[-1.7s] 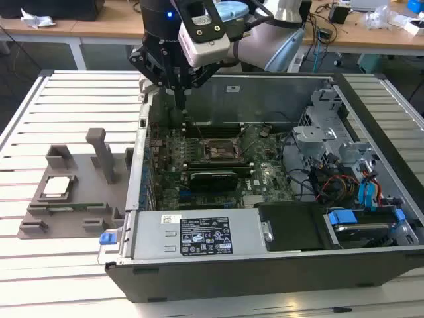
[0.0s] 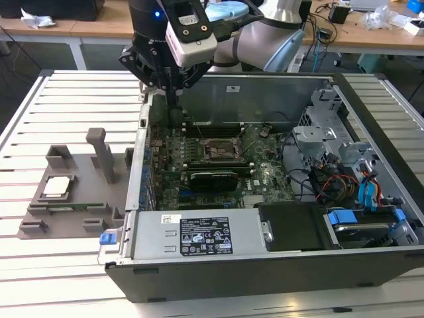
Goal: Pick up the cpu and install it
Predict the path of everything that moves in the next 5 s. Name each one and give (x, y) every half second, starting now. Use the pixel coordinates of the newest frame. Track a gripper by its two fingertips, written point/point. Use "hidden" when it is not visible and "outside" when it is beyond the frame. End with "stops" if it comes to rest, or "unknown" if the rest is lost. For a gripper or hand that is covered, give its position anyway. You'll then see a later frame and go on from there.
gripper: (174, 107)/(173, 107) (170, 107)/(170, 107) (167, 107)/(166, 107) (162, 107)/(161, 107) (152, 108)/(152, 108) (142, 108)/(142, 108) (131, 108)/(131, 108) (120, 108)/(120, 108) (112, 108)/(111, 108) (100, 108)/(99, 108) (87, 108)/(87, 108)

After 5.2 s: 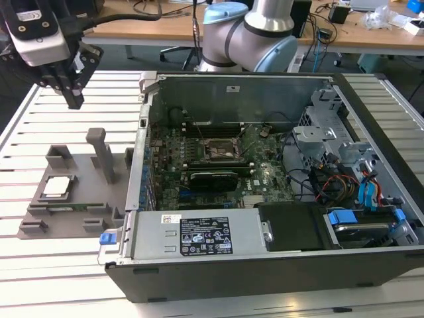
gripper: (82, 108)/(81, 108) (71, 108)/(70, 108) (59, 108)/(58, 108) (49, 108)/(48, 108) (39, 108)/(39, 108) (29, 108)/(29, 108) (20, 108)/(19, 108) (11, 108)/(11, 108) (5, 108)/(5, 108) stops

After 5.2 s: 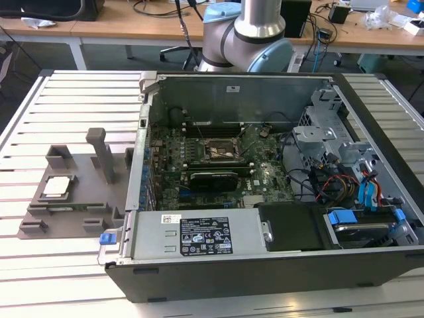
gripper: (5, 108)/(4, 108) (14, 108)/outside (19, 107)/outside (21, 107)/outside (22, 108)/outside (23, 110)/outside (24, 111)/outside (25, 113)/outside (25, 114)/outside (27, 116)/outside (27, 117)/outside

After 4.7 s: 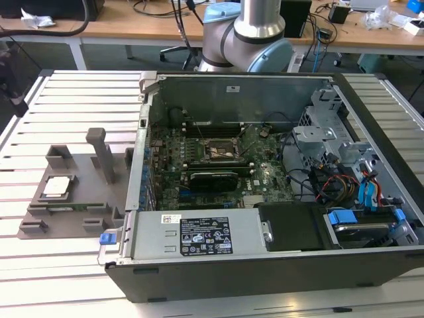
gripper: (27, 116)/outside (27, 117)/outside (28, 119)/outside (29, 120)/outside (30, 121)/outside (30, 122)/outside (32, 124)/outside (33, 126)/outside (33, 127)/outside stops

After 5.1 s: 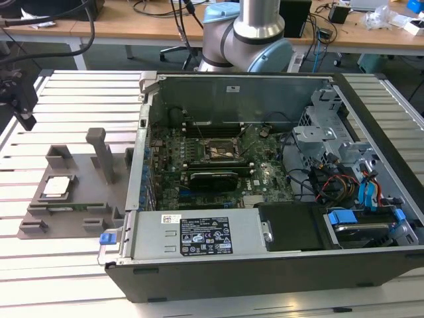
gripper: (35, 129)/(1, 129) (35, 130)/(2, 129) (36, 132)/(3, 131) (37, 133)/(4, 132) (38, 134)/(5, 134) (39, 136)/(6, 135) (40, 138)/(7, 137) (41, 139)/(9, 139) (42, 141)/(10, 140) stops

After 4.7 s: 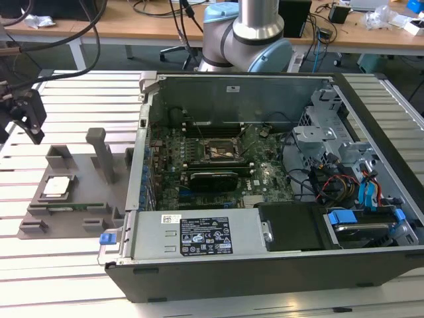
gripper: (43, 142)/(11, 142) (44, 144)/(12, 143) (44, 145)/(13, 144) (45, 146)/(14, 145) (46, 147)/(14, 146) (46, 148)/(15, 147) (47, 149)/(16, 148) (48, 150)/(17, 149) (48, 151)/(18, 151) stops

